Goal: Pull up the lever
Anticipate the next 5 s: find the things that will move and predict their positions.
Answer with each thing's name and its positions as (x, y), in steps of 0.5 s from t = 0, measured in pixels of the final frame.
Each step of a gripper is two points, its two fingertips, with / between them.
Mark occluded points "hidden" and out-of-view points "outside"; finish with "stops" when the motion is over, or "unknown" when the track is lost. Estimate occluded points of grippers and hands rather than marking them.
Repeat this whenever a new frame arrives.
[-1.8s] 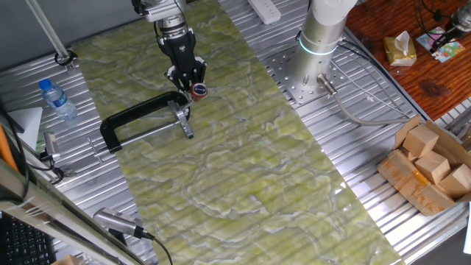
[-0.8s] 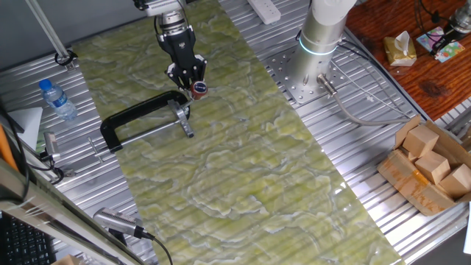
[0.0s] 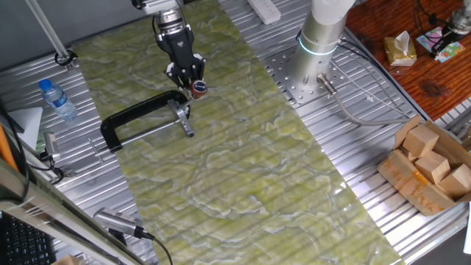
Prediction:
gripper: (200, 96)/(197, 98) (200, 96)/(198, 97) (200, 94)/(198, 95) (199, 89)/(196, 90) (200, 91)/(197, 92) (199, 93)/(197, 94) (199, 93)/(196, 94) (199, 93)/(196, 94) (200, 93)/(194, 96) (204, 80)/(192, 88) (205, 73)/(188, 84)

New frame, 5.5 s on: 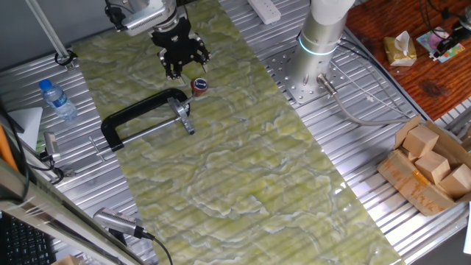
metal lever with red-brown knob: (196, 91) (196, 91) (196, 91) (196, 91) hidden hidden (195, 90) (194, 88) (192, 86) (190, 84) (187, 81)
gripper: (206, 71)/(188, 81) (206, 71)/(188, 81) (206, 71)/(188, 81) (211, 85)/(194, 94) (211, 107)/(208, 107) (215, 109)/(215, 109) (214, 105)/(214, 105) (209, 95)/(209, 95) (207, 87)/(207, 87) (204, 80)/(204, 80) (199, 74)/(199, 74)

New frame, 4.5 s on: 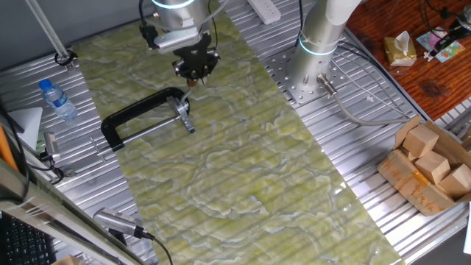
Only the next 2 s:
gripper: (204, 80)/(204, 80) (199, 74)/(199, 74) (195, 75)/(195, 75) (198, 89)/(198, 89) (204, 102)/(204, 102)

